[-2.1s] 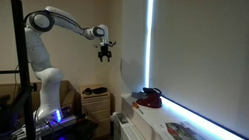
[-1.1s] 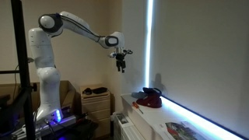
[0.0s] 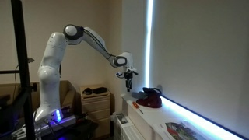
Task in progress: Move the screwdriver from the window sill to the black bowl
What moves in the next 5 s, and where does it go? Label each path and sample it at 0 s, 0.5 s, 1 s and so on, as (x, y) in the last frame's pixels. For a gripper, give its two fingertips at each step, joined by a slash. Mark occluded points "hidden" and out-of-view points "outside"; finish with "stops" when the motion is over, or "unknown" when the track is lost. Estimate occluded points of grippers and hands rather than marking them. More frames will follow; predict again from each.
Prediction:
orange-handled screwdriver: (137, 107) (137, 107) (137, 107) (137, 107) (137, 107) (137, 107) (137, 107) (137, 107) (137, 107) (136, 104) (123, 93)
gripper: (129, 92)/(131, 89) (133, 97)/(137, 95) (130, 99)/(135, 96) (130, 102)/(137, 99) (130, 102)/(137, 100) (130, 104)/(136, 101) (130, 104)/(137, 101) (131, 106)/(137, 104) (133, 107)/(135, 106) (132, 104)/(135, 103) (120, 92)/(122, 92)

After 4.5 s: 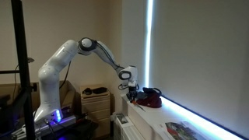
orange-handled screwdriver: (136, 104) (122, 93) (113, 86) (103, 83) (94, 82) (90, 83) (87, 83) (91, 80) (93, 86) (98, 86) (99, 88)
gripper: (132, 103)/(134, 102) (119, 92)/(120, 91) (106, 84)/(107, 83) (103, 84)/(104, 83) (88, 79)/(88, 78) (88, 81)/(88, 80) (86, 84)/(86, 83) (89, 81)/(88, 80) (92, 87)/(91, 87) (97, 88)/(96, 87) (99, 88)/(98, 88)

